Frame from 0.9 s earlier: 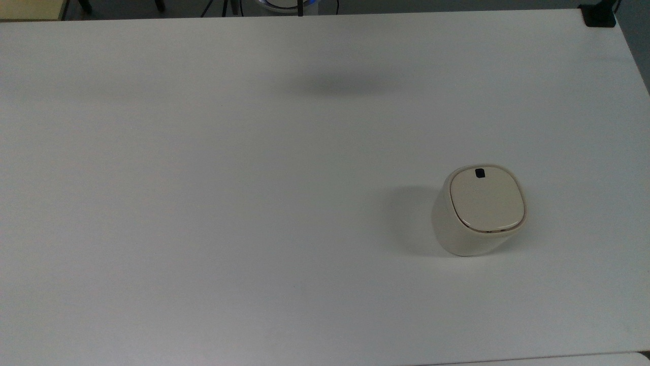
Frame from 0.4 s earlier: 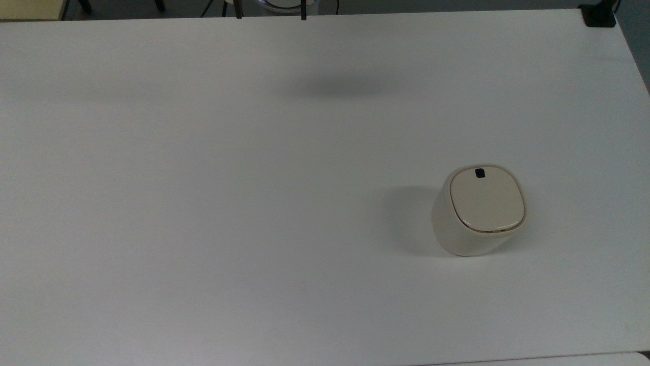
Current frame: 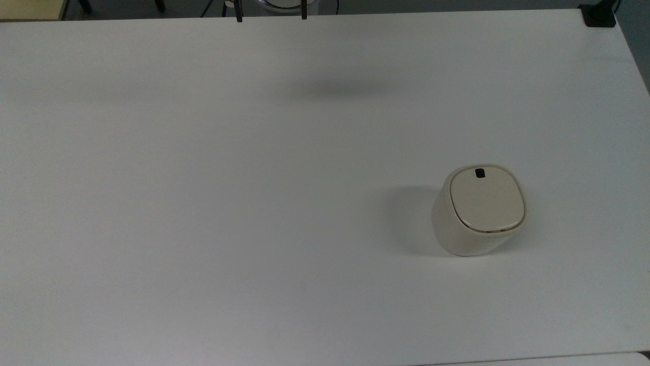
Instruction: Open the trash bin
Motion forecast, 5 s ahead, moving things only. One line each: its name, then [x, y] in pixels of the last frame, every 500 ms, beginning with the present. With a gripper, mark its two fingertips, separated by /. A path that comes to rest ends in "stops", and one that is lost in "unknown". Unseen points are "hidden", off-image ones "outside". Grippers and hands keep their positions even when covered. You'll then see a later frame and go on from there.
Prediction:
cream trash bin lid: [487, 199] [487, 199] [487, 199] [487, 199] [487, 199] [487, 199] [487, 200] [492, 199] [503, 207] [507, 211] [507, 211]
gripper: [241, 17]/[300, 15] [277, 53]/[319, 45] [383, 96]/[383, 96] [460, 146]/[461, 146] [473, 173]/[474, 173] [488, 174]/[488, 174] [490, 178]/[490, 178] [498, 176]/[498, 176] [453, 135]/[453, 135] [374, 56]/[376, 57] outside

